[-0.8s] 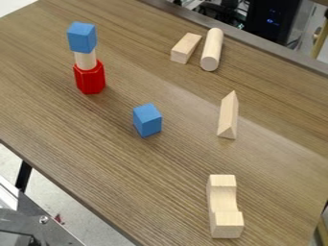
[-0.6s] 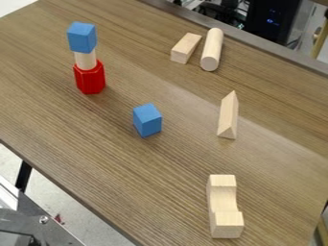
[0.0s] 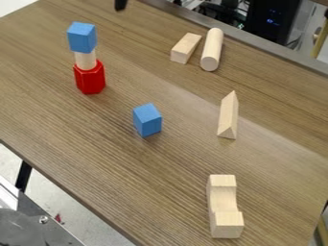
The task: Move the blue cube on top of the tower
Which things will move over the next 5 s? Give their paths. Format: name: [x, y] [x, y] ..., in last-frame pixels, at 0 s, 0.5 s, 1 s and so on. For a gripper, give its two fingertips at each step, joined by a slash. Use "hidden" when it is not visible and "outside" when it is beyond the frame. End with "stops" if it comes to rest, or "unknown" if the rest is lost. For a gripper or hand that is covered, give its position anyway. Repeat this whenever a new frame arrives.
blue cube: [147, 120] [147, 120] [147, 120] [147, 120] [147, 120] [147, 120] [147, 120] [145, 118] [149, 94] [141, 35] [136, 0]
black robot gripper: [119, 9]/[96, 0] [125, 70]/[98, 44] [116, 119]/[99, 79] [122, 123]/[107, 86] [138, 118]/[123, 85] [149, 118]/[132, 88] [152, 121]/[136, 93] [150, 124]/[137, 101] [153, 101]/[140, 80] [145, 38]/[133, 30] [140, 0]/[128, 0]

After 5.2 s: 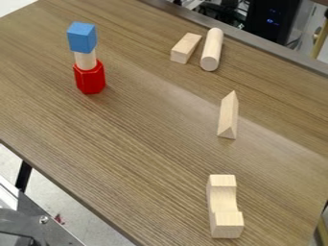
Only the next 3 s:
blue cube: hidden hidden [76, 0] [77, 0] [76, 7] [78, 15] [79, 19]
black robot gripper: outside outside outside [83, 1]/[68, 0] [82, 9]/[66, 0] [84, 16]/[67, 3] [85, 21]/[68, 5]

